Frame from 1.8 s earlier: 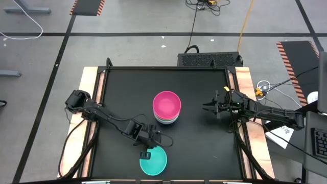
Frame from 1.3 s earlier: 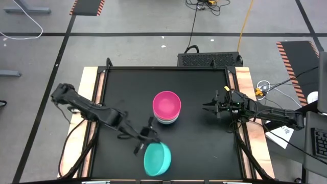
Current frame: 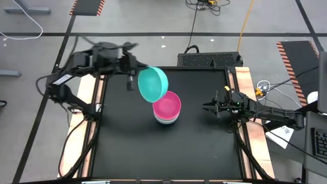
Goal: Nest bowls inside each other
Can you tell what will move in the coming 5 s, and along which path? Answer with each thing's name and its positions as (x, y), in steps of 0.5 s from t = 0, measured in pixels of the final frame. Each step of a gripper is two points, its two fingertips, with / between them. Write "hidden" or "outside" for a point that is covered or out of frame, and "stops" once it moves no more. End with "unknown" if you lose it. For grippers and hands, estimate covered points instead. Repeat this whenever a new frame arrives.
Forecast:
teal bowl: (153, 84) (153, 90) (158, 101) (160, 103) (163, 105) (163, 106) (163, 106) (162, 107) (160, 114) stops
pink bowl: (167, 105) (167, 105) (167, 106) (167, 106) (167, 106) (166, 107) (164, 108) (162, 109) (160, 116) stops
white bowl: (167, 109) (167, 109) (167, 109) (167, 109) (167, 109) (166, 109) (164, 110) (162, 111) (160, 118) stops
white bowl: (166, 111) (166, 111) (166, 111) (166, 111) (166, 111) (165, 112) (164, 113) (162, 113) (160, 121) stops
left gripper: (148, 68)/(149, 66) (153, 76)/(153, 74) (159, 88)/(160, 86) (162, 90)/(163, 88) (165, 92)/(166, 90) (166, 94)/(167, 92) (165, 95)/(166, 93) (165, 96)/(166, 94) (164, 103)/(165, 101) (163, 108)/(168, 99) (160, 105)/(166, 96)

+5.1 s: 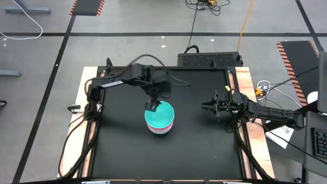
left gripper: (159, 105)/(166, 96) (134, 106)/(139, 95) (143, 122)/(150, 112) (136, 112)/(140, 103) (125, 117)/(130, 108) (125, 122)/(130, 113) (128, 119)/(131, 112) (131, 113)/(131, 110) (133, 110)/(133, 109) (132, 111)/(132, 110) (131, 114)/(131, 113)
right gripper: (201, 104)/(201, 107) (201, 104)/(201, 107) (202, 103)/(202, 107) (201, 102)/(201, 106) (201, 101)/(201, 105) (201, 100)/(201, 103) (200, 99)/(200, 102) (198, 99)/(198, 100) (197, 95)/(197, 96) (198, 91)/(198, 92) (201, 97)/(201, 98)

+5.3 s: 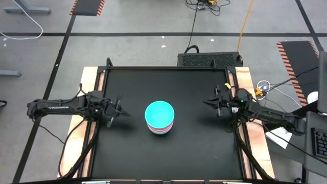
left gripper: (130, 116)/(130, 115) (127, 116)/(127, 114) (124, 115)/(124, 114) (122, 114)/(122, 113) (121, 117)/(121, 116) stops
right gripper: (202, 101)/(202, 102) (203, 104)/(203, 105) (204, 107)/(204, 108) (205, 110)/(205, 111) stops

